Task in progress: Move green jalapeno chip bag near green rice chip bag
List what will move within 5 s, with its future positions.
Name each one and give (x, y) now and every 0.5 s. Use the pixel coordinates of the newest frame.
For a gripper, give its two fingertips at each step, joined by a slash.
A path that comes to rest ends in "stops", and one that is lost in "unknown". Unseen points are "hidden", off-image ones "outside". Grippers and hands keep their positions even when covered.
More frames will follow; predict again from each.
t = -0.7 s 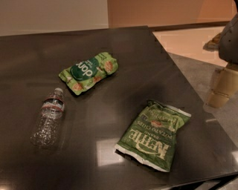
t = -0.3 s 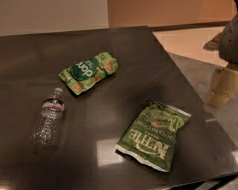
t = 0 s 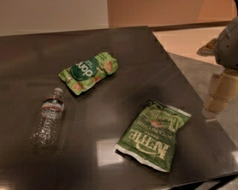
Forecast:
green Kettle jalapeno chip bag: (153, 135) (153, 135) (153, 135) (153, 135) (152, 132) (151, 128) (151, 121) (148, 109) (138, 91) (128, 76) (124, 68)
robot gripper with tan fingers: (198, 53)/(207, 116) (178, 68)/(197, 130) (164, 80)/(188, 139) (152, 91)/(179, 147) (148, 99)/(171, 147) (147, 106)/(164, 142) (149, 108)/(158, 128) (148, 101)/(152, 111) (138, 84)/(141, 94) (128, 69)/(131, 79) (124, 62)/(127, 71)

